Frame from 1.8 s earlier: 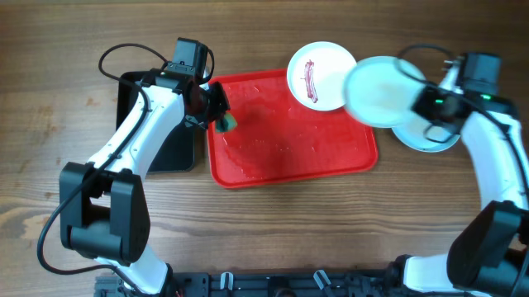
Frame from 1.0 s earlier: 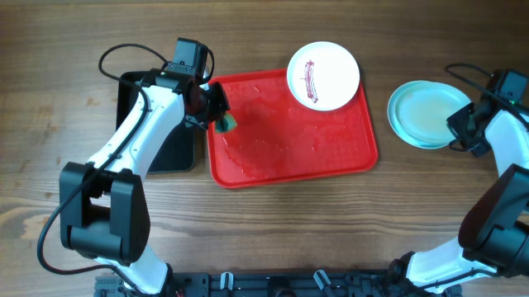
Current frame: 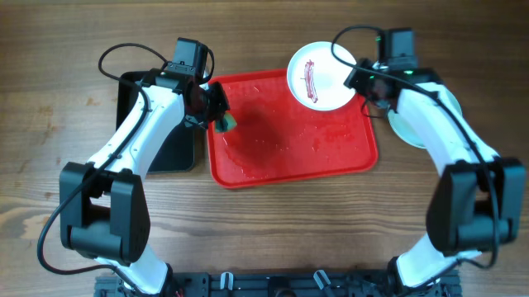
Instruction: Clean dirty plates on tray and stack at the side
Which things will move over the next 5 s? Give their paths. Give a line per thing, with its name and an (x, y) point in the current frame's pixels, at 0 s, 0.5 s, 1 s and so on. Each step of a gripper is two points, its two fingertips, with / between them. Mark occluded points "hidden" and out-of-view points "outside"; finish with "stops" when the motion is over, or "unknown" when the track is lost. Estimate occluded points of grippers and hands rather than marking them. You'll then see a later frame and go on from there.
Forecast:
white plate: (323, 76) (324, 77) (307, 109) (293, 130) (292, 129) (287, 123) (275, 118) (268, 117) stops
green and yellow sponge: (225, 123) (225, 123) (225, 123) (225, 123) (225, 123) (225, 123) (225, 122) (229, 118) (250, 109) (251, 122) (257, 128)
robot's left gripper: (221, 112)/(221, 112) (221, 112)/(221, 112) (221, 112)/(221, 112) (221, 112)/(221, 112) (221, 112)/(221, 112) (221, 113)/(221, 113) (221, 113)/(221, 113) (225, 104)/(225, 104) (249, 105)/(249, 105) (250, 117)/(250, 117) (265, 124)/(265, 124)
robot's right gripper: (351, 77)/(368, 88) (350, 102)/(355, 106) (340, 125)/(340, 125) (317, 113)/(336, 114) (316, 113)/(332, 108) (327, 121)/(327, 121) (307, 128)/(308, 129) (303, 126)/(303, 126) stops

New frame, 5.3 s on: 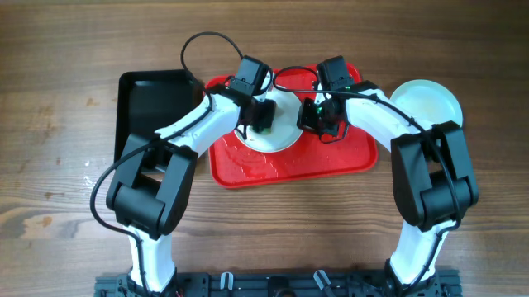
green and yellow sponge: (264, 125) (259, 110) (267, 122) (262, 126) (257, 121) (251, 116) (254, 119) (252, 120) (257, 124) (264, 130) (261, 132)
robot's left gripper: (265, 114)/(265, 114) (255, 99)/(255, 99) (271, 112)/(271, 112) (265, 118)/(265, 118) (261, 112)/(262, 112) (256, 107)/(256, 107) (276, 121)/(277, 121) (248, 109)/(249, 109) (247, 133)/(247, 133) (267, 115)/(267, 115) (239, 120)/(239, 120)

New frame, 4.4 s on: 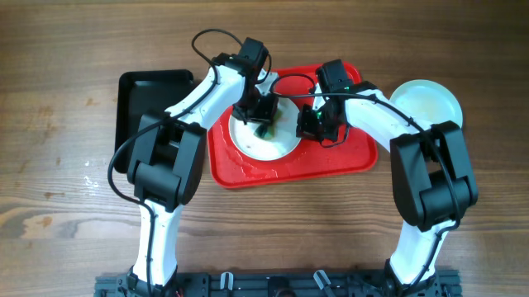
green and yellow sponge: (264, 130) (262, 131) (259, 133) (254, 133) (260, 137) (275, 137) (261, 125) (250, 138) (267, 134) (258, 124) (242, 114)
robot's left gripper: (270, 120)/(270, 120) (243, 115)/(243, 115) (250, 132)/(251, 132) (255, 122)/(255, 122) (253, 130)/(253, 130) (281, 132)/(281, 132) (256, 113)/(257, 113) (248, 132)/(248, 132) (271, 126)/(271, 126) (264, 131)/(264, 131) (250, 124)/(250, 124)

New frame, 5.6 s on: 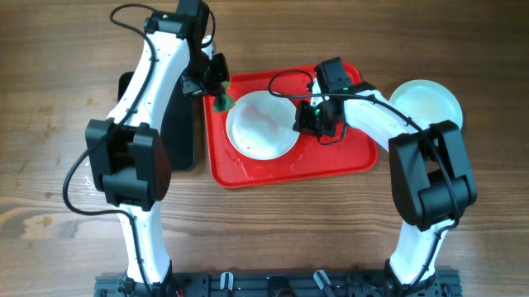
white plate: (263, 125) (300, 108) (336, 91) (341, 81) (339, 63) (312, 88) (276, 128) (269, 129) (270, 123) (274, 114) (278, 111)
green and yellow sponge: (222, 101) (222, 101) (221, 101) (221, 101) (221, 101) (221, 101) (221, 101) (221, 101) (222, 101) (224, 101) (256, 118)
robot's left gripper: (222, 93)/(222, 93) (220, 92)/(220, 92) (220, 91)/(220, 91) (220, 91)/(220, 91) (220, 91)/(220, 91) (220, 91)/(220, 91) (220, 91)/(220, 91) (220, 91)/(220, 91) (220, 92)/(220, 92) (226, 90)/(226, 90) (262, 107)/(262, 107)
robot's right gripper: (298, 128)/(299, 129) (315, 126)/(315, 126) (370, 98)/(371, 98) (379, 91)/(379, 91) (366, 82)/(367, 82) (346, 88)/(346, 88) (313, 128)/(314, 128) (293, 113)/(311, 114) (298, 115)/(299, 115) (312, 124)/(312, 124) (313, 123)/(314, 123)

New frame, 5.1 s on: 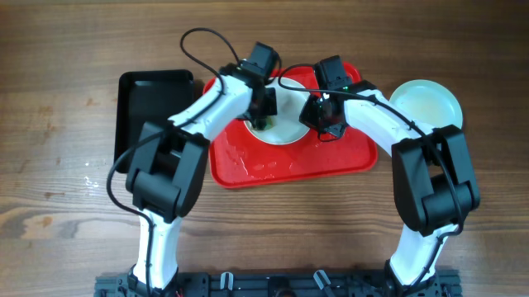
white plate: (279, 111) (280, 108) (281, 107) (280, 108) (280, 108) (280, 109) (278, 110) (278, 112) (278, 113) (295, 101) (325, 81)
green and yellow sponge: (263, 121) (261, 118) (261, 119) (271, 122) (268, 114) (283, 122) (272, 118) (268, 126) (252, 114) (236, 102) (232, 105)
robot's left gripper: (262, 111)/(262, 111) (254, 101)/(254, 101) (260, 109)/(260, 109) (276, 107)/(277, 107) (261, 102)/(261, 102) (289, 125)/(289, 125) (261, 100)/(261, 100) (265, 121)/(265, 121) (260, 102)/(260, 101) (232, 94)/(232, 94) (231, 94)/(232, 94)
robot's right gripper: (313, 123)/(314, 123) (313, 122)/(313, 122) (315, 122)/(315, 122) (315, 122)/(315, 122) (315, 122)/(315, 122) (315, 122)/(315, 122) (314, 122)/(315, 122) (314, 122)/(314, 122) (312, 121)/(312, 121) (342, 107)/(342, 108) (368, 90)/(368, 90)

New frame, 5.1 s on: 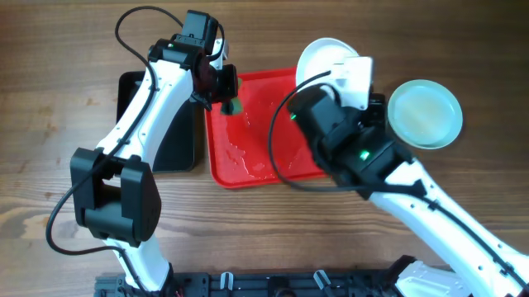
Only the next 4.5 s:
white plate: (331, 78) (344, 60) (345, 42) (334, 92) (373, 83) (427, 97) (425, 107) stops
green and yellow sponge: (231, 106) (231, 106) (231, 106) (231, 106) (231, 106) (231, 106) (230, 108) (211, 112) (180, 117) (163, 119)
robot's left gripper: (231, 94)/(232, 94) (231, 94)/(232, 94) (231, 94)/(231, 94) (231, 95)/(231, 95) (231, 95)/(231, 95) (231, 95)/(231, 95) (231, 95)/(231, 95) (195, 109)/(195, 109) (150, 104)/(150, 104) (155, 110)/(161, 108)
robot's right gripper: (366, 87)/(367, 87) (371, 75)/(371, 76) (369, 67)/(370, 67) (365, 87)/(365, 87) (418, 88)/(419, 88) (464, 115)/(464, 116) (455, 121)/(467, 135) (432, 86)/(456, 105) (369, 88)/(400, 101) (369, 88)/(400, 101)

